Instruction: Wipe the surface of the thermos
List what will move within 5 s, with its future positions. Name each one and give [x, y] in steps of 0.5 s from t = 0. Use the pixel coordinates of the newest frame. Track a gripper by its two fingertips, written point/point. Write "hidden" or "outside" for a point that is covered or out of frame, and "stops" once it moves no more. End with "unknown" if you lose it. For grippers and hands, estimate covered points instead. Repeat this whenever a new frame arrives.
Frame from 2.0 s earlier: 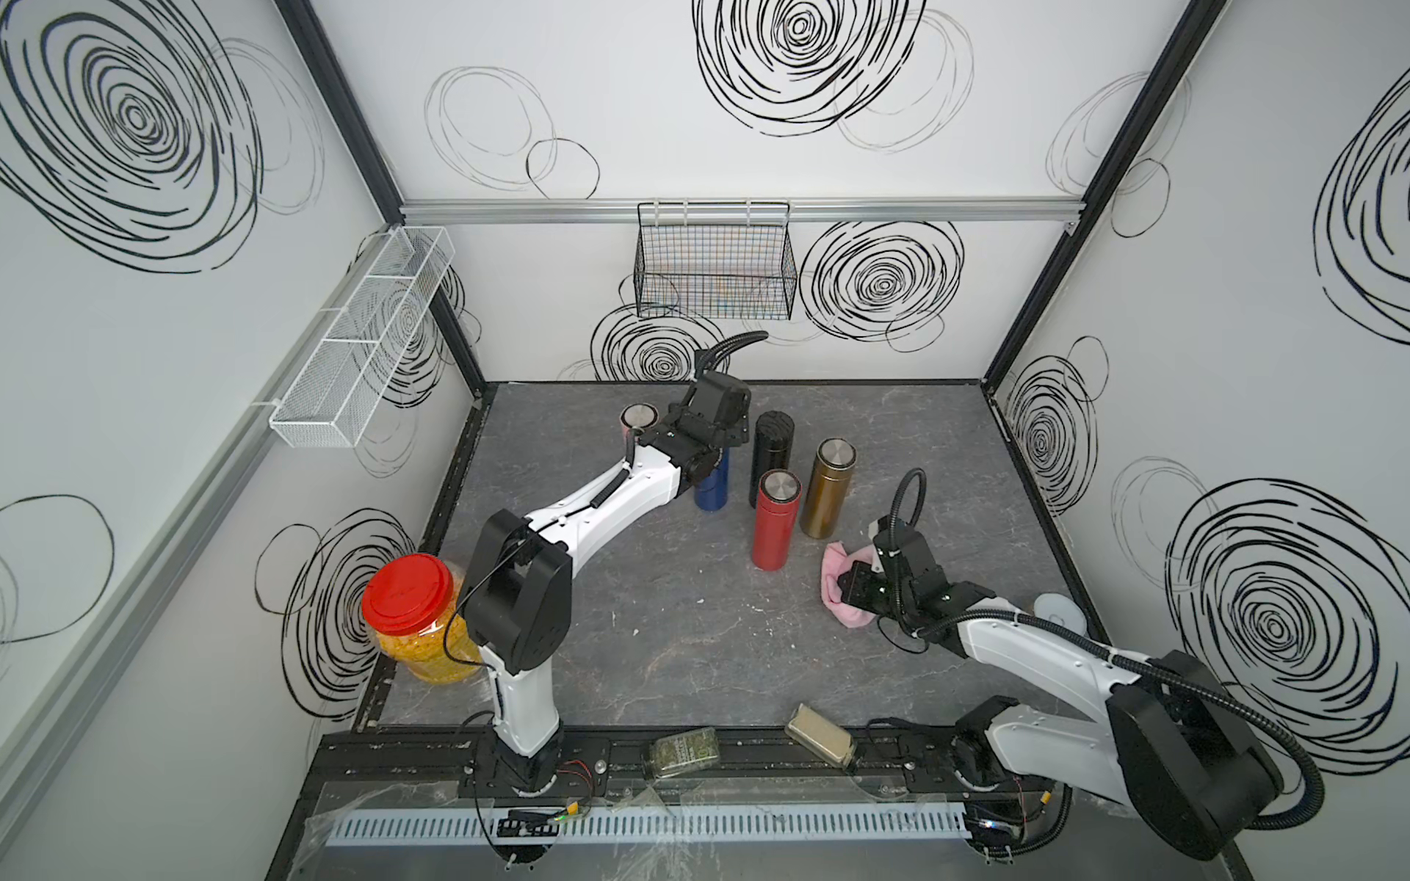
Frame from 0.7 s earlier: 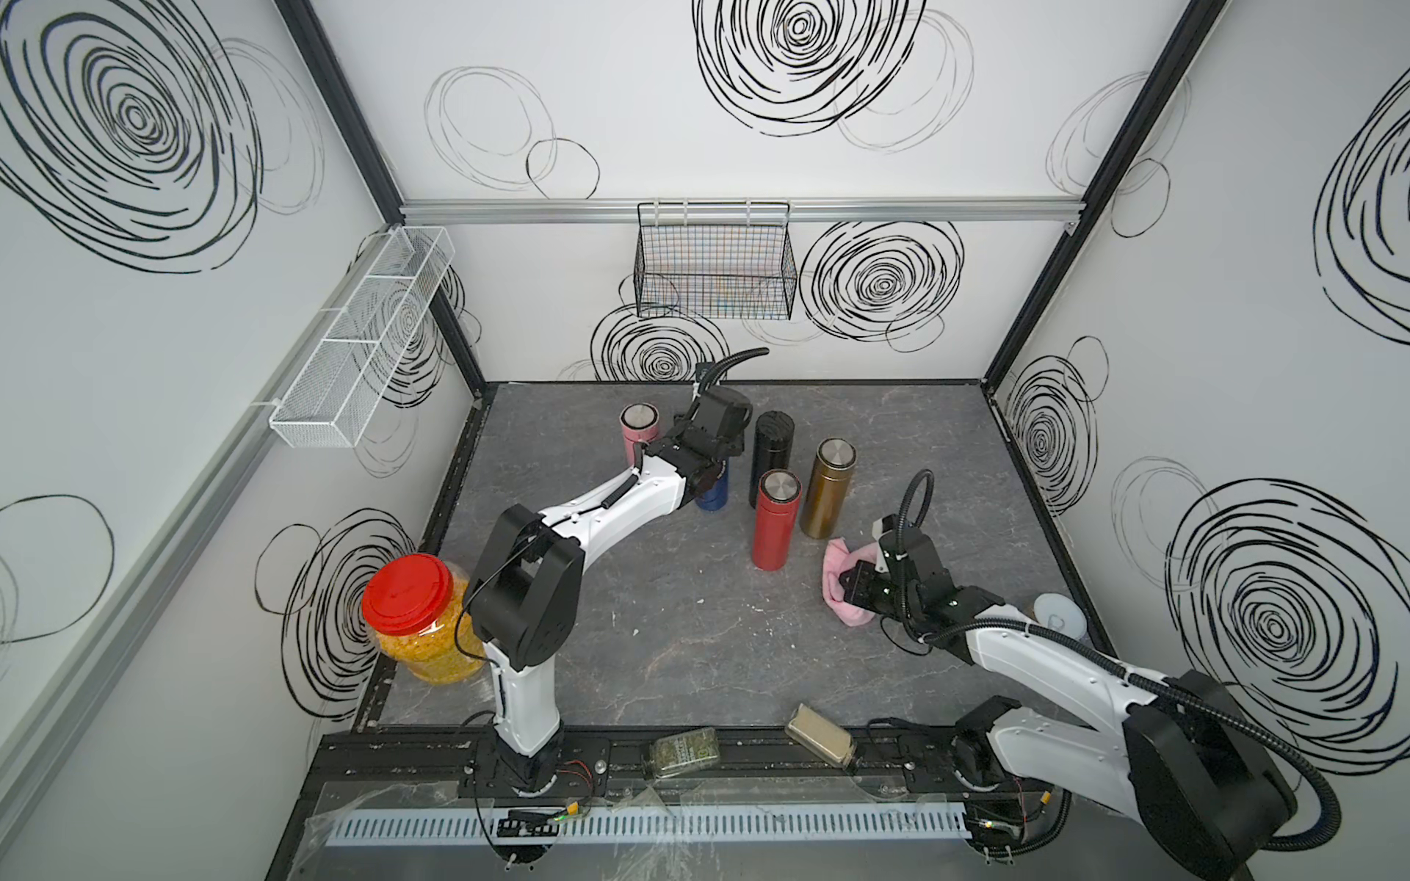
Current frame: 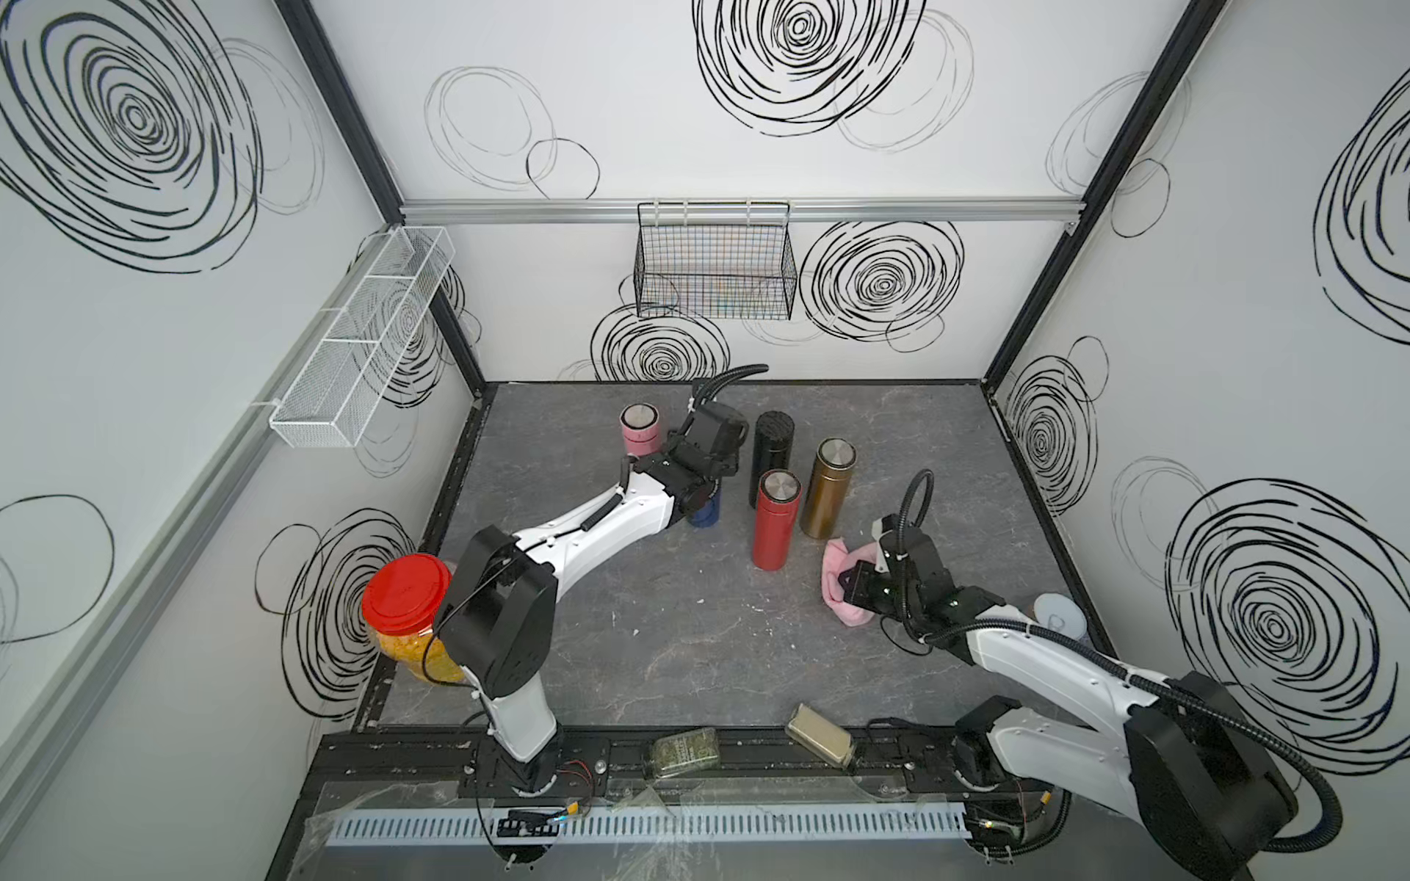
blue thermos: [705, 482] [696, 531] [694, 564] [685, 575] [683, 575] [683, 575] [684, 577] [687, 580] [691, 582] [696, 586] [706, 596]
pink cloth: [850, 584] [857, 584] [817, 608] [732, 612] [708, 616] [708, 609] [719, 629] [721, 622] [723, 614] [732, 602] [754, 594]
robot's left gripper: [689, 435]/[726, 436] [674, 480]/[716, 484] [669, 524]/[710, 531] [667, 528]/[708, 537] [670, 527]/[710, 534] [664, 530]/[705, 535] [665, 532]/[705, 538] [675, 537]/[714, 550] [687, 539]/[724, 556] [686, 541]/[724, 558] [701, 558]/[736, 579]
robot's right gripper: [842, 577]/[845, 578] [847, 581]/[850, 582] [810, 613]/[813, 612] [727, 618]/[730, 616] [716, 628]/[720, 626] [689, 598]/[692, 596] [715, 629]/[718, 627] [709, 616]/[712, 614] [715, 607]/[717, 606] [723, 618]/[726, 617] [743, 577]/[745, 576]

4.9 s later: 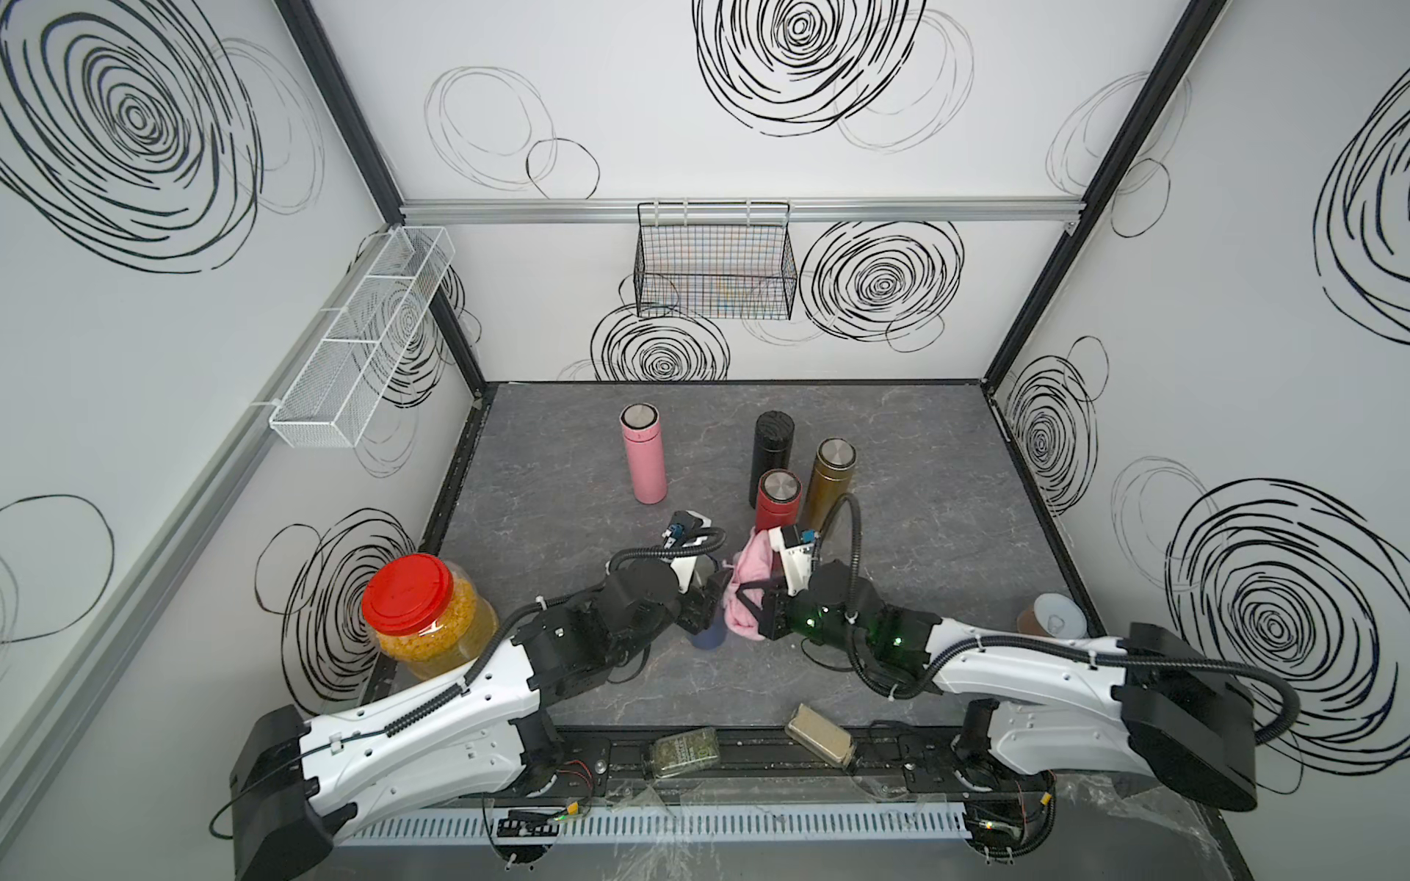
blue thermos: [705, 595] [712, 602] [712, 603] [717, 600] [722, 598] [727, 596] [730, 599] [734, 610] stops
pink cloth: [751, 586] [764, 624] [740, 627] [744, 631] [764, 620] [785, 604] [800, 600] [788, 618] [760, 594] [756, 588] [780, 634]
robot's left gripper: [695, 554]/[732, 574] [710, 558]/[745, 581] [694, 556]/[735, 564] [685, 558]/[727, 557] [695, 554]/[736, 547] [708, 554]/[750, 563] [748, 566]/[777, 601] [758, 583]/[778, 626] [766, 591]/[784, 636] [766, 591]/[784, 635] [744, 580]/[769, 619]
robot's right gripper: [736, 588]/[739, 587] [752, 628]/[755, 627] [715, 622]/[718, 620] [737, 637]/[741, 636] [712, 619]/[714, 618] [763, 611]/[766, 611] [785, 602]/[786, 602] [771, 609]/[773, 608] [748, 597]/[750, 596] [750, 608]/[753, 607] [762, 642]/[764, 641]

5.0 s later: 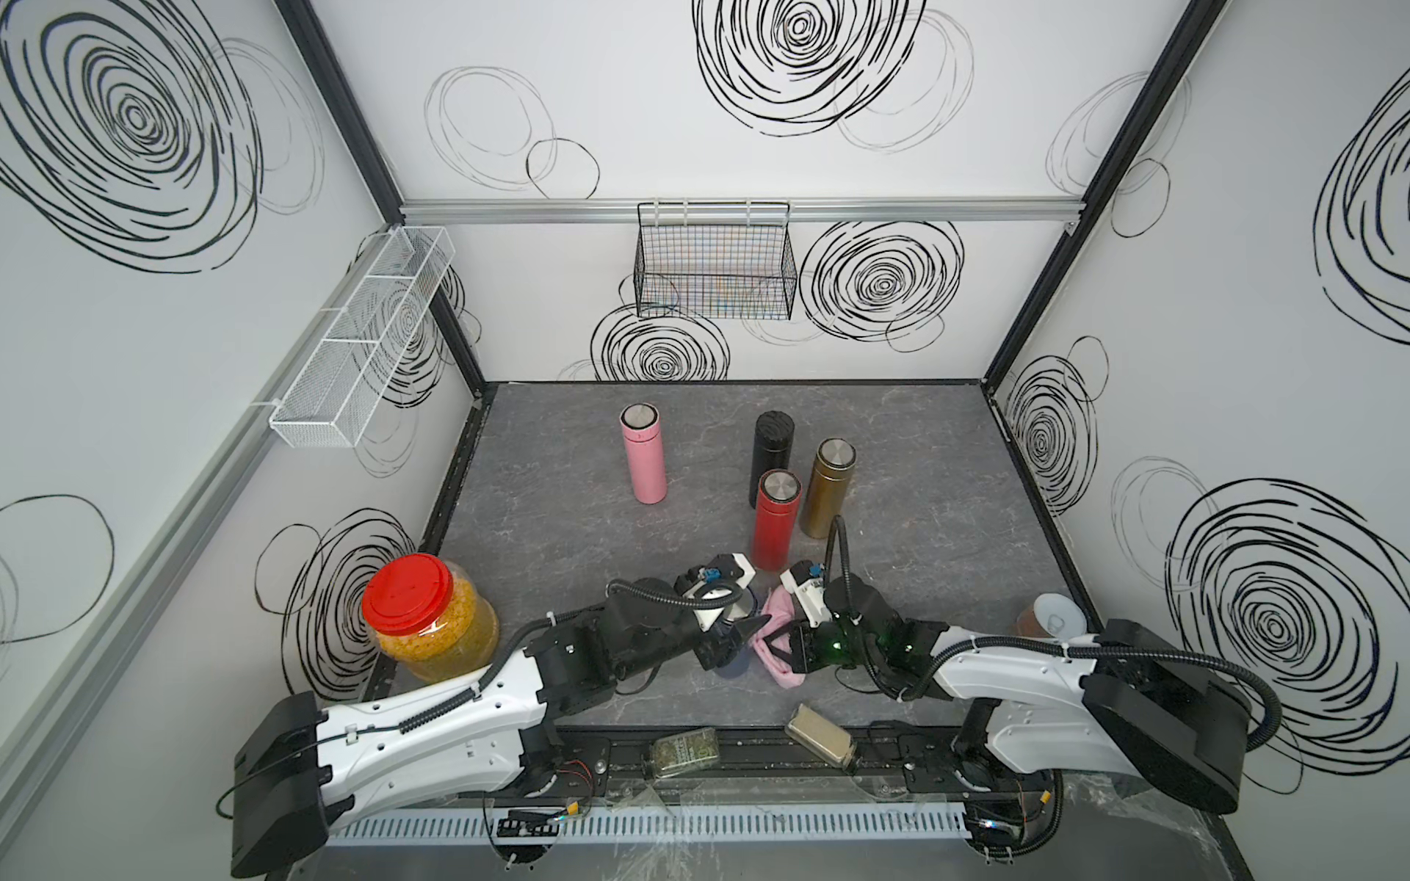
blue thermos: [732, 619] [713, 608] [695, 596] stops
pink cloth: [778, 634] [752, 631] [726, 627] [729, 620] [765, 608] [783, 597] [775, 574] [743, 542] [704, 529] [702, 546] [695, 535]
robot's left gripper: [742, 577]/[767, 615] [703, 542]/[741, 560] [680, 545]/[721, 547] [673, 550]/[715, 551] [676, 546]/[718, 558] [681, 542]/[728, 560] [674, 542]/[727, 563] [687, 558]/[725, 577] stops
robot's right gripper: [763, 643]/[766, 642] [750, 633]/[752, 631] [701, 618]/[704, 615] [721, 635]/[724, 633] [758, 608]/[761, 606] [778, 598]/[781, 597] [769, 583]/[772, 581] [744, 517]/[746, 516] [691, 546]/[693, 546] [696, 558]/[698, 557] [687, 548]/[688, 547]

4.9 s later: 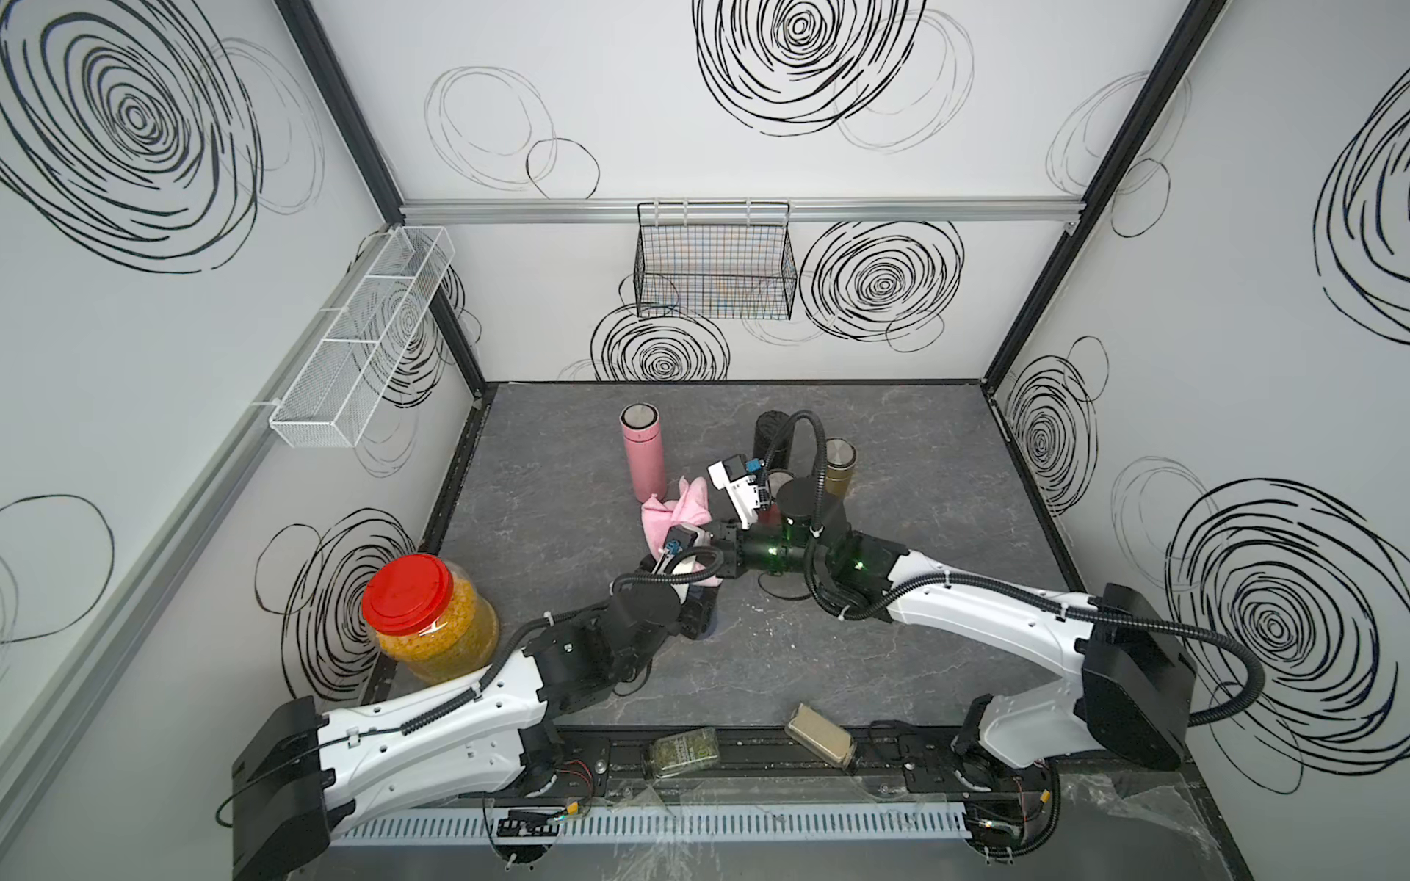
blue thermos: [694, 588] [679, 574] [647, 555] [647, 552] [670, 551] [687, 549] [705, 551] stops
pink cloth: [679, 526] [731, 565] [696, 595] [672, 608] [691, 602] [760, 598] [816, 590] [797, 593] [788, 591] [792, 592] [778, 609]
robot's left gripper: [682, 552]/[720, 571] [650, 540]/[688, 542] [631, 546]/[663, 534] [632, 549]/[659, 532] [636, 546]/[663, 528] [633, 536]/[659, 522] [654, 524]/[672, 516] stops
robot's right gripper: [674, 542]/[676, 541] [749, 578]/[751, 577] [714, 613]/[717, 612] [672, 603]/[675, 601] [651, 600]/[655, 597] [761, 606]/[765, 605] [815, 591]/[817, 590] [768, 598]/[770, 597] [787, 581]/[789, 580] [766, 609]/[768, 607] [764, 605]/[767, 604]

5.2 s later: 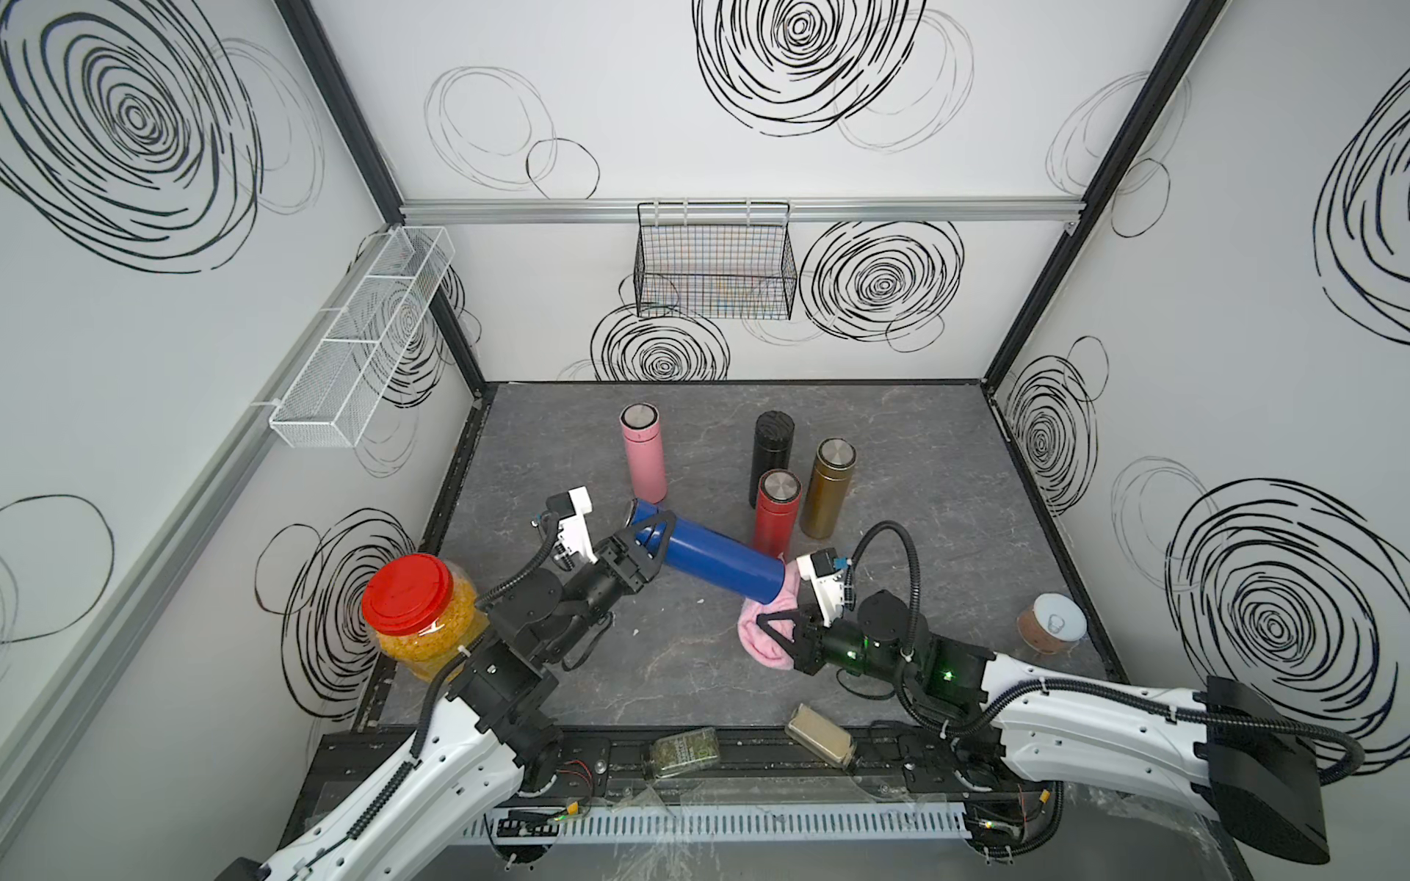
blue thermos: [709, 553] [707, 553] [698, 544] [680, 527] [670, 505] [688, 491] [703, 479] [707, 474] [709, 474] hidden hidden
pink cloth: [771, 617] [701, 628] [702, 593] [757, 583] [781, 587] [805, 573] [824, 562] [826, 562] [822, 562] [831, 560] [845, 583]
robot's left gripper: [657, 522]/[673, 515] [655, 524]/[672, 515] [646, 524]/[666, 515] [619, 509]/[649, 501] [648, 479]/[691, 481] [683, 440]/[723, 443] [689, 440]/[725, 442] [689, 434]/[725, 434] [681, 431]/[735, 431] [692, 416]/[751, 419] [720, 434]/[791, 447]
robot's right gripper: [759, 619]/[761, 617] [694, 632]/[696, 628] [702, 593]/[706, 590] [752, 599]/[755, 597] [781, 593]/[784, 591] [804, 579]/[807, 577] [815, 566]/[819, 564] [816, 566]/[820, 564] [814, 567]/[817, 565] [816, 561]/[819, 559] [844, 607]/[848, 606]

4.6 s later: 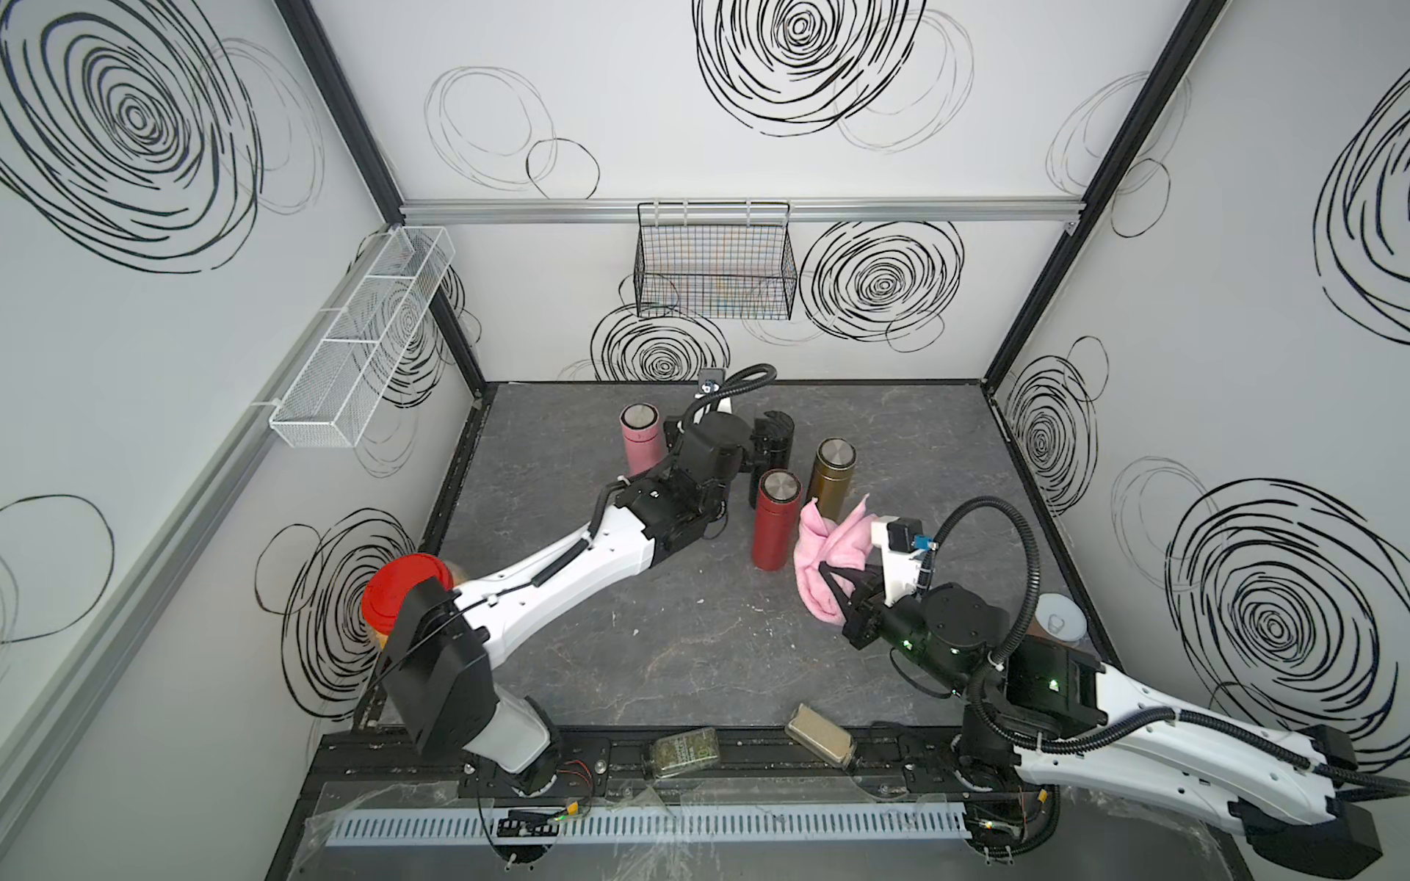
red thermos: [773, 520] [773, 520] [773, 520] [773, 520] [774, 521] [768, 529] [749, 547] [731, 565] stops
pink cloth: [833, 559] [849, 589] [860, 612] [857, 612] [857, 612] [850, 609] [831, 600] [812, 592] [810, 573] [770, 544] [728, 522]
robot's left gripper: [693, 411]/[756, 414] [729, 451]/[797, 467] [754, 476]/[816, 497] [757, 480]/[813, 496] [758, 484]/[807, 498] [765, 485]/[803, 496] [748, 503]/[787, 518] [715, 526]/[754, 540] [704, 538]/[742, 554] stops
robot's right gripper: [823, 563]/[827, 561] [847, 615]/[851, 615] [850, 615]/[854, 615] [848, 616]/[851, 616] [847, 614]/[851, 614] [846, 614]/[849, 614] [828, 613]/[831, 613] [805, 599]/[808, 599] [805, 581]/[808, 580] [752, 522]/[755, 521] [719, 533]/[722, 532]

